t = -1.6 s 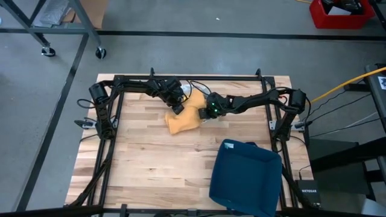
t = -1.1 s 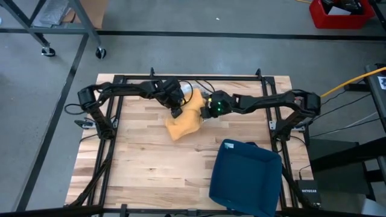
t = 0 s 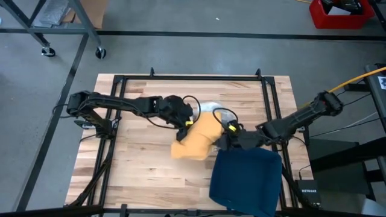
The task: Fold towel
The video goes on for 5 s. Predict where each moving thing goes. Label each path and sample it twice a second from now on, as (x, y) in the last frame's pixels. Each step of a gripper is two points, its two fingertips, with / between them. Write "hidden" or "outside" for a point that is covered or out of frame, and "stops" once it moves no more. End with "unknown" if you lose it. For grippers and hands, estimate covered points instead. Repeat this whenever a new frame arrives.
orange towel: (198, 137) (212, 159) (235, 175) (239, 180) (235, 180) (233, 178) (232, 169) (228, 165) (226, 162) (226, 161) (225, 158)
light grey towel: (204, 125) (221, 149) (242, 164) (247, 167) (244, 166) (243, 164) (240, 157) (236, 154) (233, 152) (232, 151) (230, 148)
blue plastic basket: (246, 177) (246, 177) (246, 177) (246, 177) (244, 175) (242, 171) (241, 163) (236, 160) (232, 157) (231, 157) (230, 153)
robot's left gripper: (196, 132)/(197, 133) (211, 152)/(211, 153) (233, 168)/(233, 169) (233, 168)/(233, 169) (229, 163)/(229, 166) (230, 156)/(230, 163) (227, 147)/(227, 153) (215, 144)/(216, 148) (219, 142)/(220, 145) (219, 142)/(219, 145) (217, 136)/(218, 139)
robot's right gripper: (210, 140)/(211, 140) (221, 164)/(222, 164) (244, 183)/(244, 182) (257, 186)/(258, 186) (255, 191)/(259, 190) (255, 192)/(259, 190) (257, 183)/(262, 181) (250, 172)/(254, 170) (234, 161)/(237, 159) (243, 157)/(248, 155) (242, 153)/(248, 150)

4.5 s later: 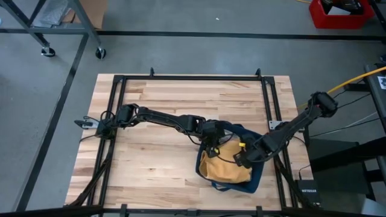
orange towel: (226, 161) (225, 158) (224, 157) (224, 157) (221, 153) (219, 149) stops
light grey towel: (232, 151) (230, 148) (229, 148) (228, 147) (227, 144) (226, 141) stops
blue plastic basket: (231, 157) (230, 153) (229, 152) (228, 152) (226, 148) (224, 144) stops
robot's left gripper: (219, 142)/(219, 145) (217, 136)/(218, 139) (221, 127)/(222, 130) (216, 148)/(216, 152) (214, 141)/(215, 144) (215, 130)/(215, 133) (205, 111)/(205, 115) (148, 90)/(148, 95) (131, 101)/(131, 105) (135, 106)/(135, 109) (146, 116)/(146, 119)
robot's right gripper: (243, 157)/(248, 155) (242, 153)/(248, 150) (239, 151)/(244, 147) (238, 151)/(243, 148) (237, 152)/(242, 149) (234, 145)/(239, 142) (241, 126)/(243, 121) (268, 108)/(267, 102) (258, 116)/(258, 110) (248, 127)/(247, 121) (244, 131)/(243, 125)

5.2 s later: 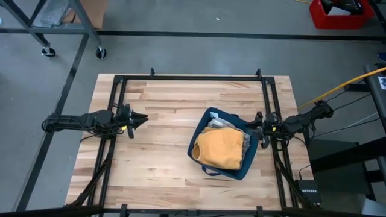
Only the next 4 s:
robot's right gripper: (242, 131)/(242, 126) (241, 130)/(240, 125) (241, 131)/(240, 126) (241, 137)/(240, 132) (241, 136)/(240, 130) (241, 136)/(240, 130) (241, 135)/(240, 129) (238, 121)/(239, 116) (238, 121)/(239, 116)

